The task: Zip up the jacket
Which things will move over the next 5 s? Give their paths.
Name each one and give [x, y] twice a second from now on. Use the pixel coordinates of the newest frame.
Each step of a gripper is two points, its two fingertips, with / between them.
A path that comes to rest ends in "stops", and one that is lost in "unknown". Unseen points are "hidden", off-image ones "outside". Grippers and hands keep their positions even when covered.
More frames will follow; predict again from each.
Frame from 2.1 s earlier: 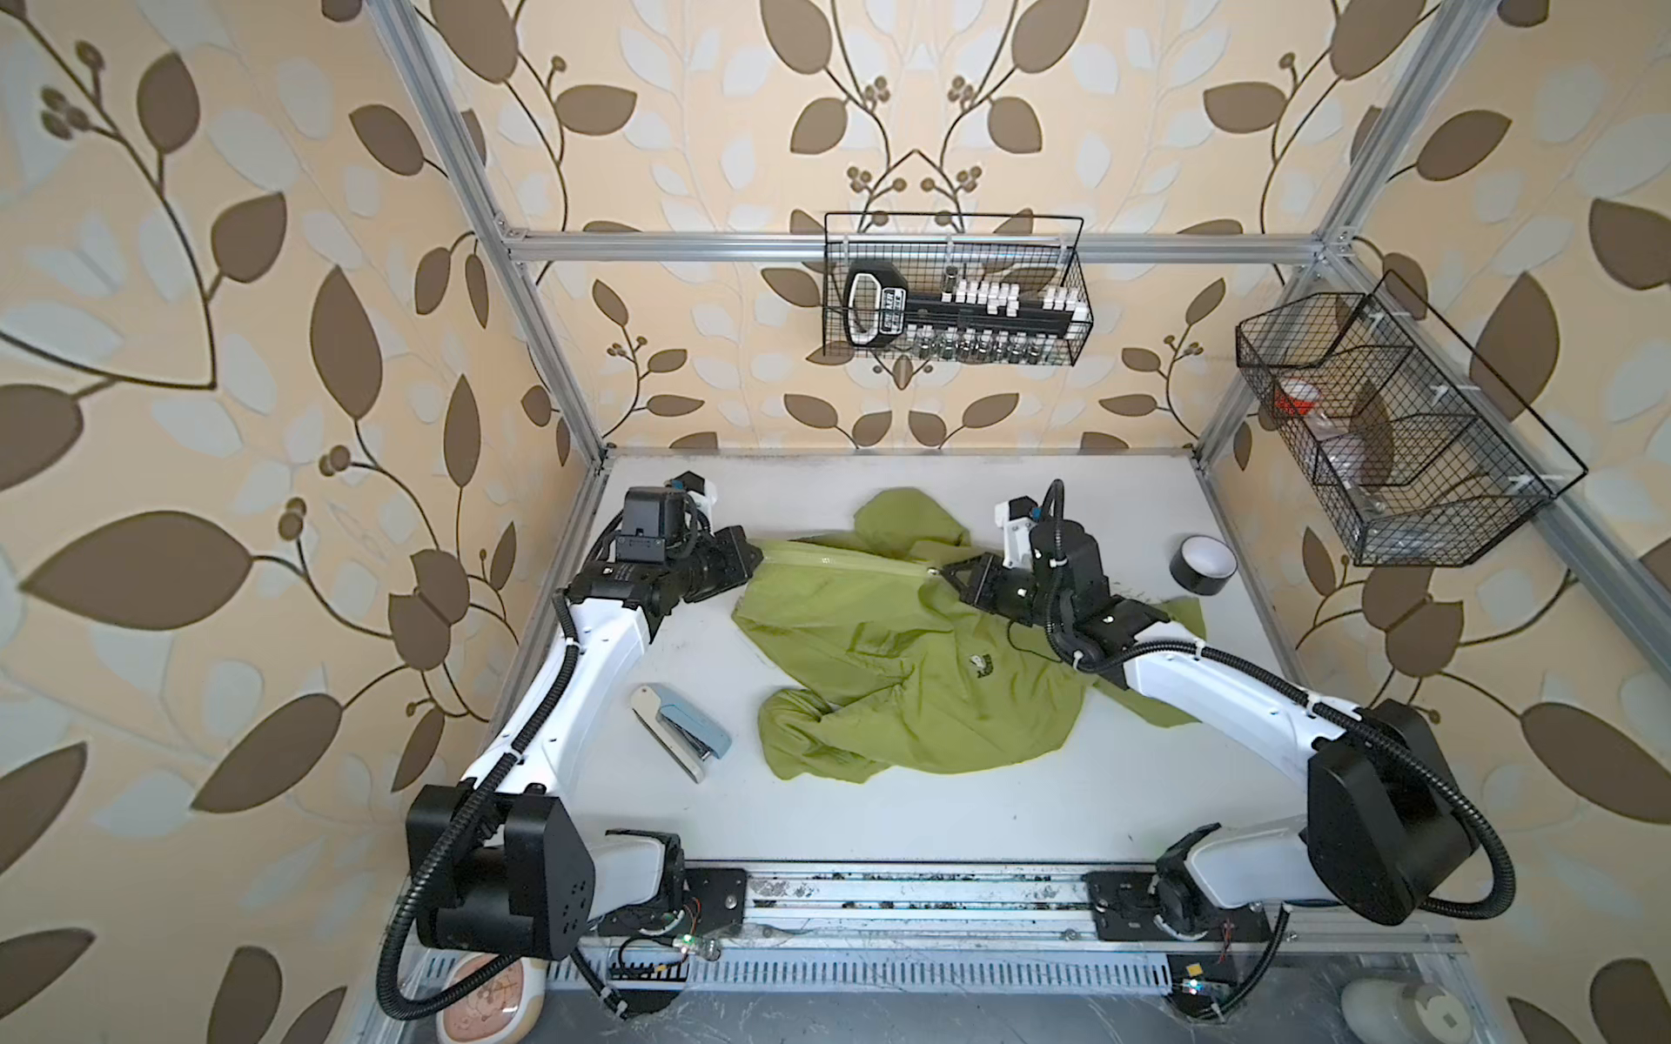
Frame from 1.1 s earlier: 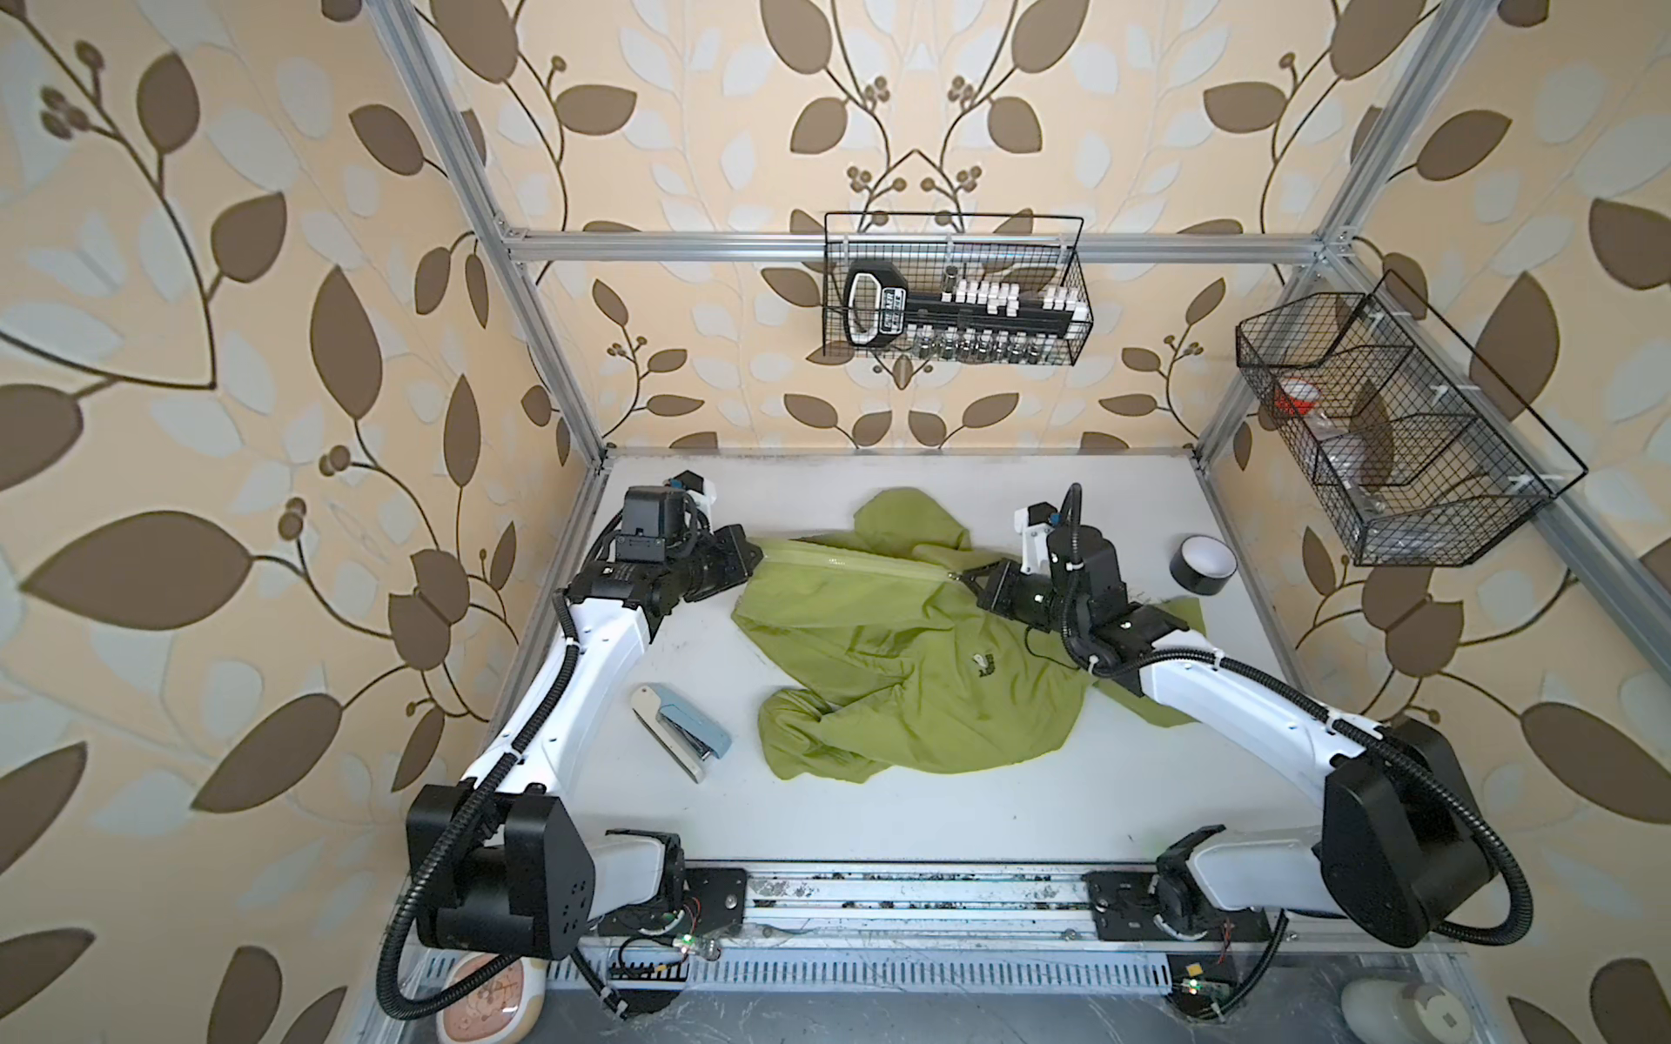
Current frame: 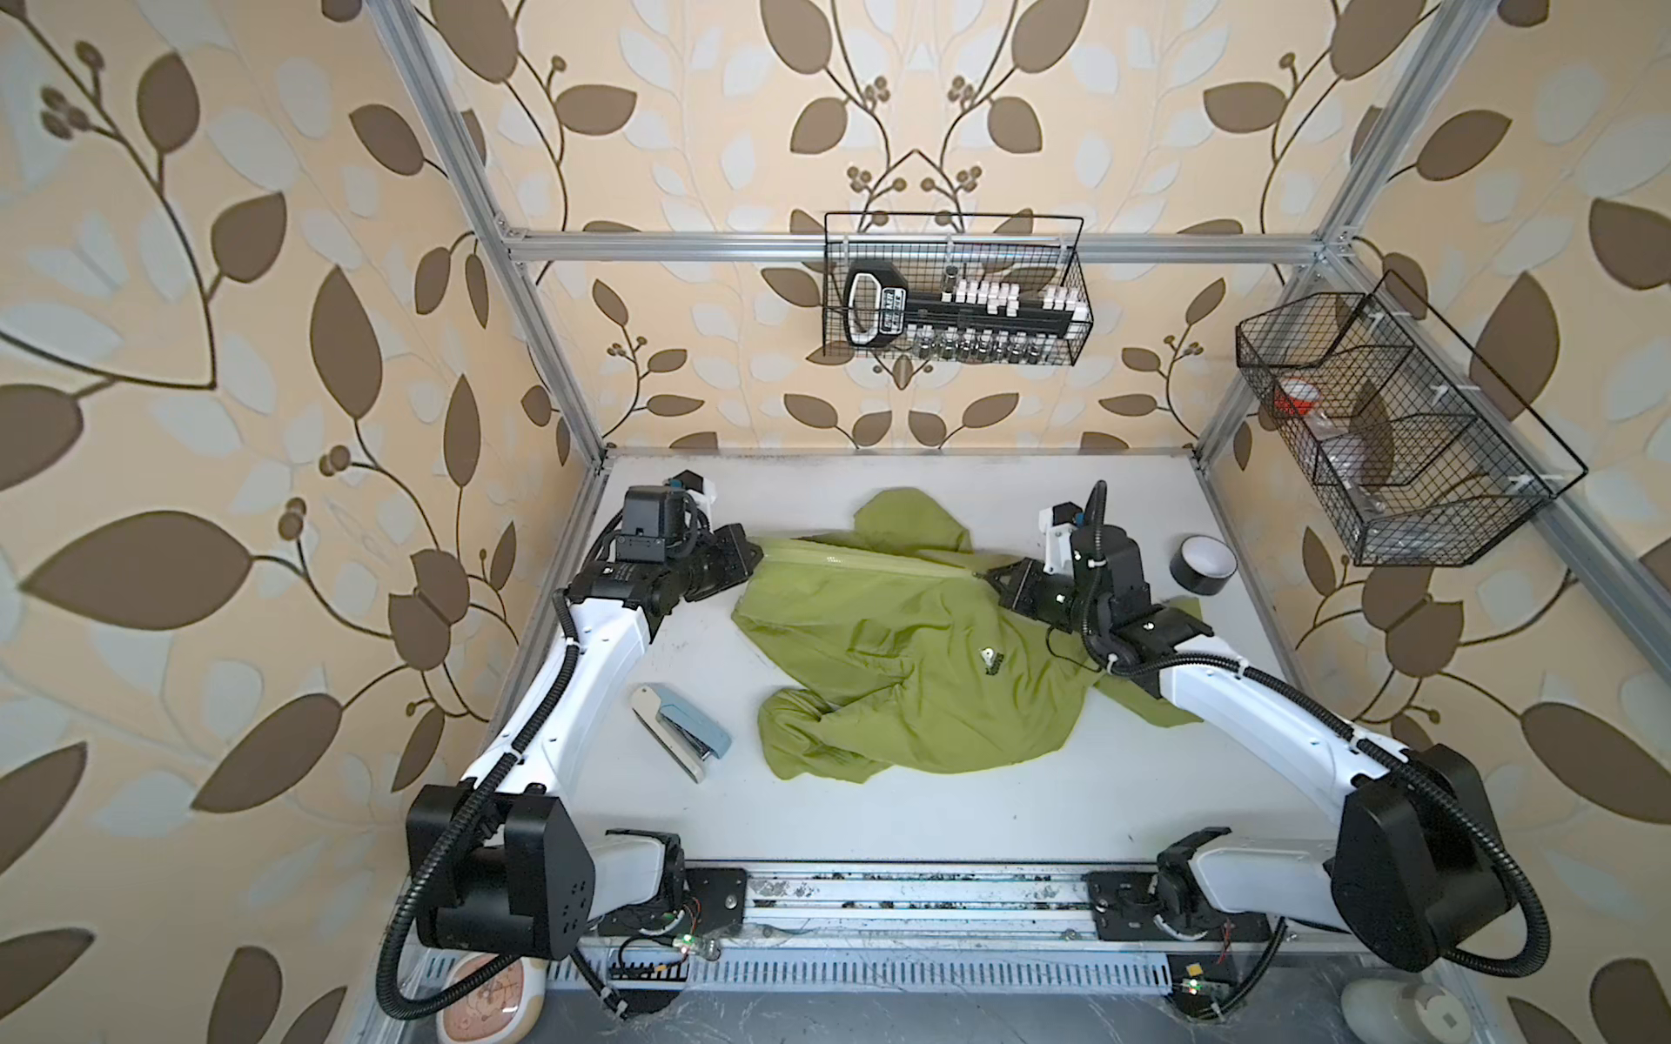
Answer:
robot's right gripper: [989, 574]/[991, 575] [1002, 576]/[1003, 577] [1012, 579]/[1014, 580] [1024, 583]/[1026, 584] [1036, 587]/[1038, 588] [1049, 587]/[1051, 588] [1065, 589]/[1066, 590] [1076, 591]/[1078, 592] stops

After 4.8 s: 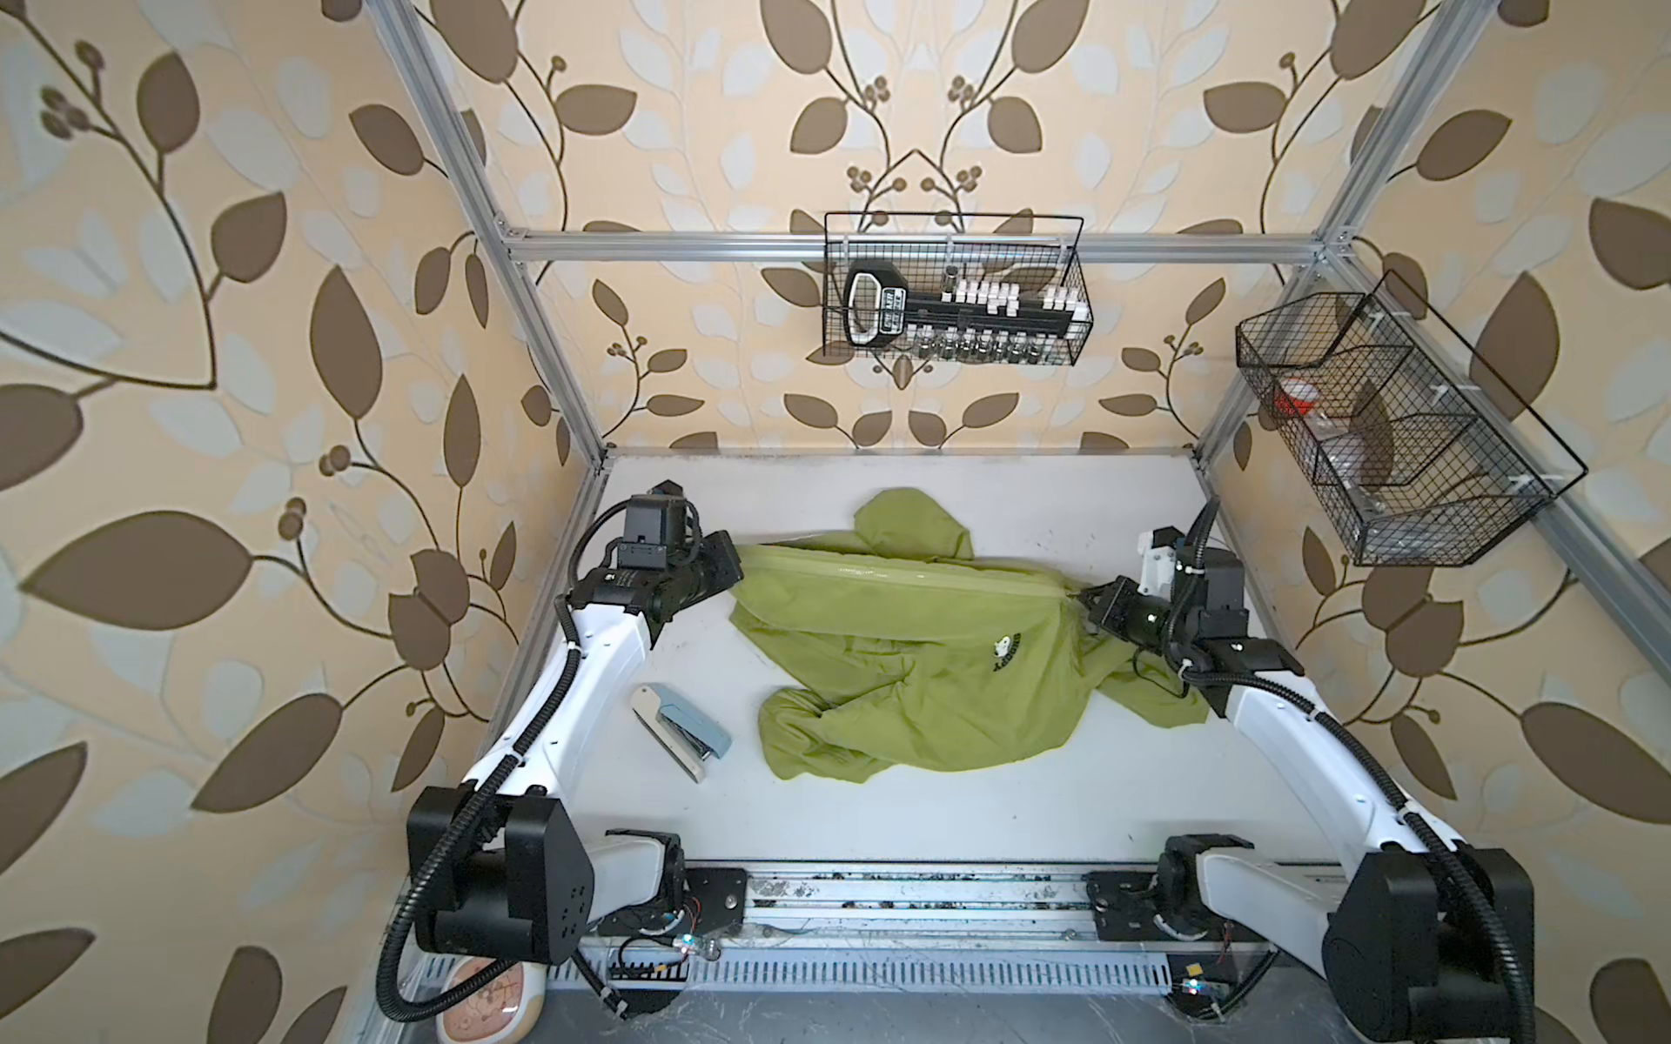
green jacket: [940, 647] [940, 647] [940, 647] [940, 645] [940, 645] [942, 645] [943, 645] [943, 645] [939, 586] [934, 509] [932, 520]
robot's left gripper: [731, 561]/[733, 560] [725, 564]/[727, 563] [722, 565]/[724, 564] [722, 565]/[724, 563] [721, 565]/[724, 563] [721, 565]/[724, 563] [722, 565]/[724, 564] [724, 565]/[726, 564] [736, 522]/[737, 521] [701, 333]/[703, 331] [720, 561]/[722, 560]
robot's right gripper: [1083, 594]/[1084, 595] [1083, 594]/[1085, 595] [1091, 596]/[1092, 597] [1102, 599]/[1104, 600] [1113, 603]/[1115, 604] [1130, 603]/[1131, 605] [1136, 605]/[1137, 606] [1138, 606]/[1139, 608] [1120, 535]/[1122, 537] [1179, 345]/[1181, 346] [1119, 580]/[1120, 581]

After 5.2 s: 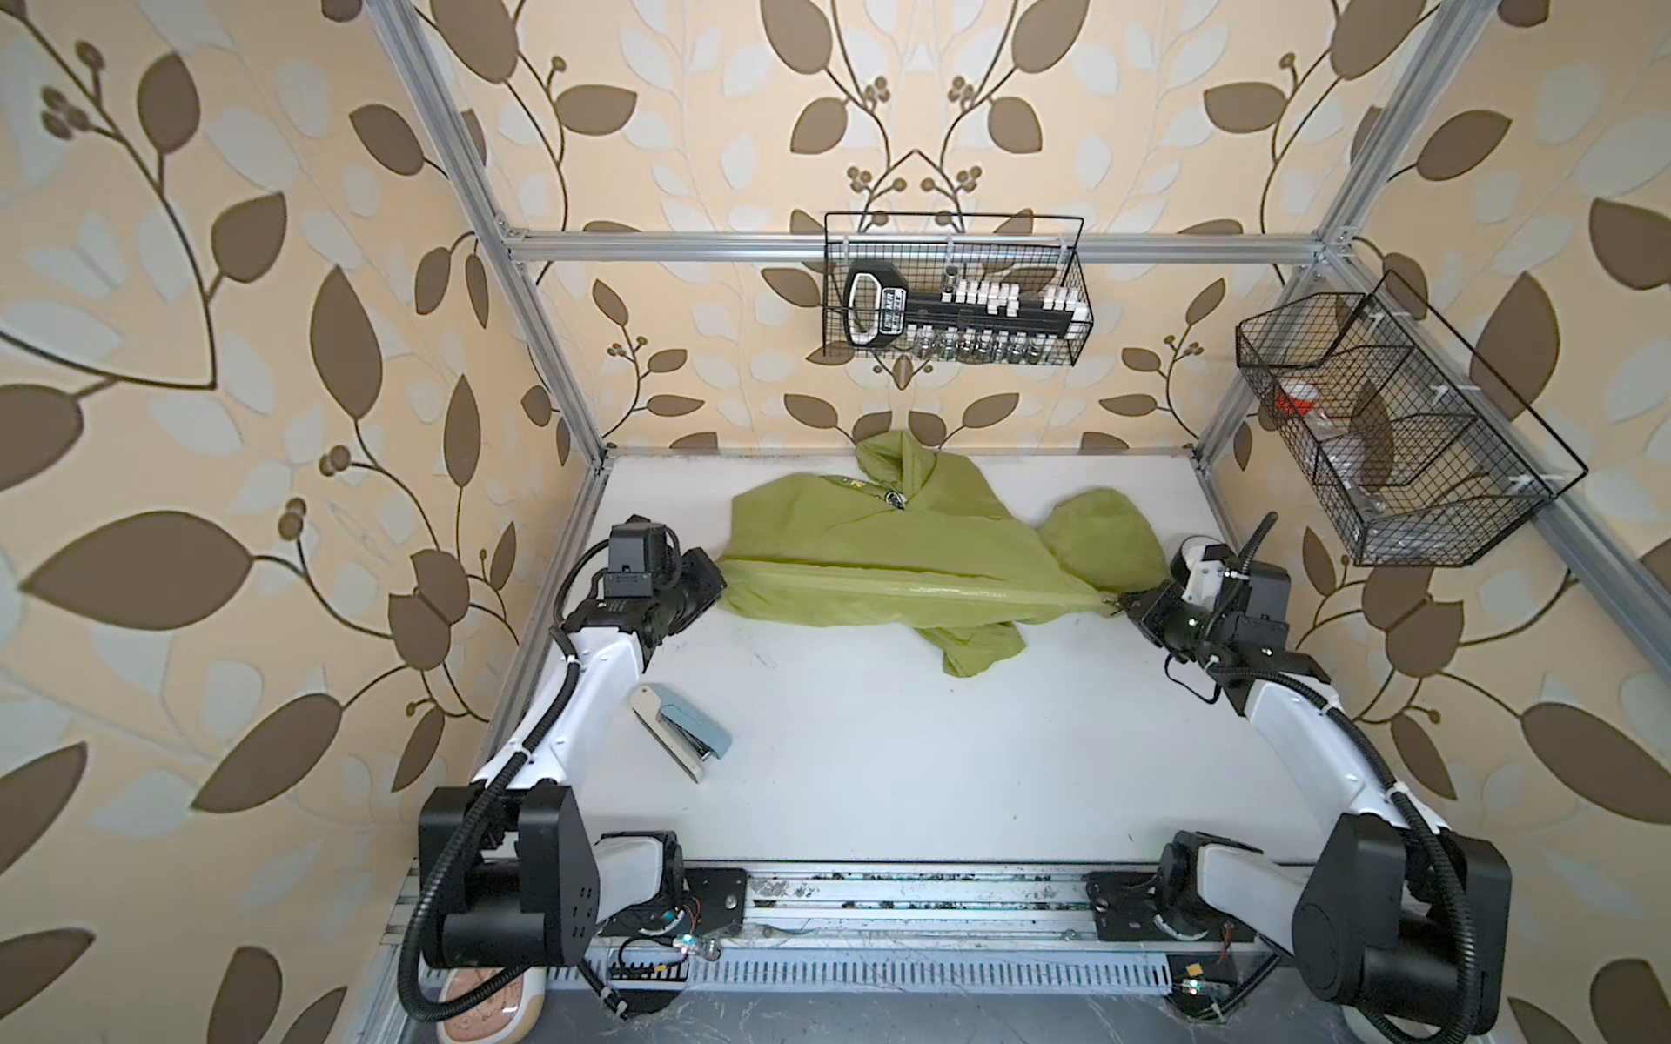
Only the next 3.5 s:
green jacket: [932, 548] [928, 576] stops
robot's left gripper: [715, 579]/[716, 577] [703, 657]/[724, 632] [657, 576]/[705, 535] [603, 512]/[669, 485] [621, 603]/[684, 581] [626, 626]/[688, 604] [649, 625]/[710, 610] [648, 625]/[710, 610]
robot's right gripper: [1122, 598]/[1124, 599] [1109, 670]/[1123, 684] [1149, 582]/[1189, 610] [1175, 526]/[1250, 559] [1134, 608]/[1204, 632] [1108, 614]/[1177, 627] stops

